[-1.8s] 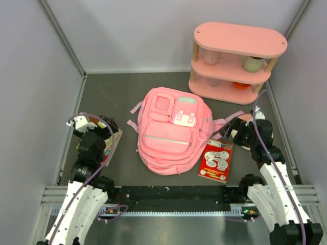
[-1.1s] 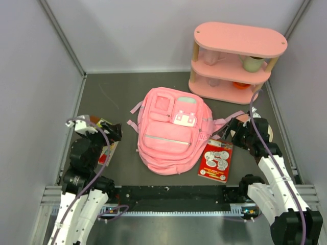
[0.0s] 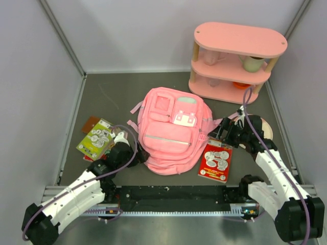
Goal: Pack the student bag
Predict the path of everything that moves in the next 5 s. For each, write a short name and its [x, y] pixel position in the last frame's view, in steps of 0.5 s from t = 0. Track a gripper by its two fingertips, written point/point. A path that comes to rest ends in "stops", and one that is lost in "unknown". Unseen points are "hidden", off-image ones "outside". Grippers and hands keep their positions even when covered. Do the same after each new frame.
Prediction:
pink backpack: [173, 130] [174, 130] [172, 129] [170, 129] [168, 128] [168, 128] [174, 130] [181, 132] [181, 130] [181, 127] [181, 125]
robot's left gripper: [134, 159]/[149, 154] [138, 159]/[150, 155] [143, 155]/[143, 155] [127, 149]/[141, 145] [133, 161]/[147, 156] [138, 161]/[150, 157] [140, 142]/[140, 142] [133, 139]/[147, 135] [142, 162]/[154, 158] [153, 157]/[156, 156] [134, 142]/[148, 137]
robot's right gripper: [208, 135]/[220, 140] [199, 136]/[211, 141] [196, 139]/[204, 143] [196, 137]/[209, 141] [197, 131]/[211, 136] [198, 130]/[198, 130] [204, 136]/[204, 136] [201, 147]/[214, 153] [212, 139]/[227, 147] [210, 137]/[221, 142] [210, 141]/[210, 141]

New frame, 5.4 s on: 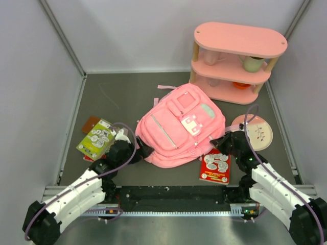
pink backpack: [181, 127] [178, 126] [183, 123] [181, 121] [180, 121] [179, 120] [178, 121] [178, 121] [178, 123] stops
robot's left gripper: [141, 155]/[153, 149] [151, 163]/[163, 156] [158, 146]/[158, 146] [152, 139]/[152, 139] [152, 138]/[152, 138] [134, 139]/[149, 134] [165, 151]/[183, 154] [177, 153]/[194, 156] [186, 156]/[198, 158] [183, 153]/[197, 153] [182, 150]/[189, 150]
robot's right gripper: [211, 141]/[211, 141] [208, 142]/[208, 142] [210, 145]/[210, 145] [201, 145]/[210, 153] [199, 141]/[205, 147] [202, 140]/[202, 140] [201, 137]/[201, 137] [202, 137]/[203, 137] [201, 138]/[201, 138] stops

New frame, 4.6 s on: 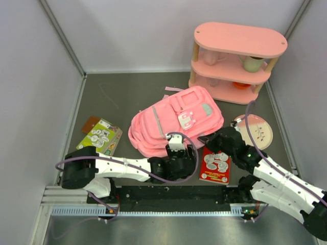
pink backpack: [176, 122] [175, 122] [175, 121] [175, 121] [176, 121] [168, 124] [166, 125] [167, 125] [169, 123] [166, 124] [164, 126]
robot's left gripper: [182, 152]/[195, 152] [183, 149]/[187, 149] [181, 148]/[185, 147] [182, 146]/[182, 146] [170, 155]/[170, 155] [175, 165]/[175, 165] [179, 161]/[179, 161] [182, 160]/[182, 160] [184, 158]/[184, 158] [167, 163]/[167, 163] [171, 168]/[171, 168]
robot's right gripper: [199, 139]/[199, 139] [199, 138]/[199, 138] [198, 138]/[198, 138] [198, 137]/[198, 137] [203, 136]/[203, 136] [197, 131]/[197, 131] [202, 127]/[213, 134] [189, 142]/[196, 148] [189, 144]/[189, 144] [194, 135]/[194, 135] [195, 127]/[207, 131]

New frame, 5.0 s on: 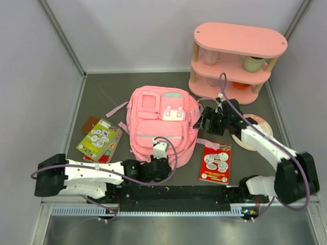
pink backpack: [163, 126] [166, 125] [166, 125] [164, 123] [163, 122] [164, 123] [165, 124] [165, 123] [161, 120] [159, 117] [162, 118]
robot's left gripper: [170, 168]/[170, 168] [182, 163]/[182, 163] [183, 164]/[183, 164] [180, 162]/[180, 162] [156, 161]/[156, 161] [158, 162]/[158, 162] [166, 161]/[166, 161] [166, 161]/[166, 161] [157, 152]/[157, 152] [140, 147]/[140, 147] [154, 152]/[154, 152]
robot's right gripper: [194, 127]/[206, 131] [188, 154]/[197, 161] [186, 151]/[193, 158] [190, 150]/[190, 150] [196, 142]/[197, 142] [193, 141]/[201, 146] [175, 150]/[182, 158] [176, 152]/[177, 154] [183, 143]/[183, 143] [186, 140]/[189, 143] [166, 145]/[172, 154]

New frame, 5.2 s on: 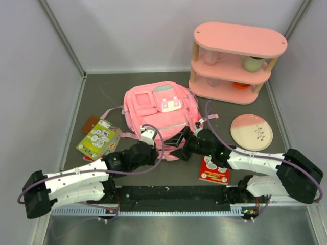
robot's left gripper: [158, 153]/[158, 153] [163, 156]/[163, 156] [160, 151]/[160, 151] [153, 143]/[153, 143] [150, 146]/[150, 146] [160, 151]/[160, 151] [161, 149]/[161, 149] [163, 150]/[163, 150] [167, 155]/[167, 155] [167, 157]/[167, 157] [166, 161]/[166, 161]
robot's right gripper: [164, 143]/[170, 152] [166, 145]/[170, 151] [174, 145]/[174, 145] [182, 142]/[182, 142] [178, 141]/[183, 147] [165, 139]/[168, 146] [166, 139]/[169, 147] [167, 139]/[169, 144] [172, 139]/[173, 143] [170, 147]/[174, 154] [168, 147]/[171, 154]

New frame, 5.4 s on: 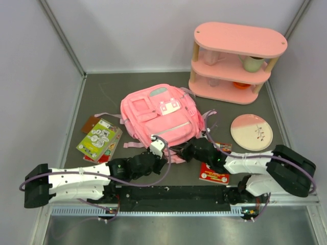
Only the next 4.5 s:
pink backpack: [162, 120] [165, 120] [168, 120] [168, 119] [167, 118] [166, 118] [165, 117] [163, 112] [160, 110] [158, 109]
robot's left gripper: [167, 160]/[167, 160] [156, 152]/[156, 152] [140, 146]/[150, 146] [129, 139]/[147, 140] [151, 136]/[167, 145] [165, 134]/[179, 147] [167, 131]/[167, 131] [161, 126]/[161, 126] [161, 122]/[161, 122] [148, 112]/[148, 112]
robot's right gripper: [171, 148]/[171, 148] [182, 137]/[182, 137] [184, 137]/[184, 137] [184, 137]/[184, 137] [180, 132]/[180, 132] [178, 129]/[178, 129] [178, 124]/[186, 128] [189, 130]/[189, 130] [179, 137]/[179, 137] [172, 136]/[172, 136]

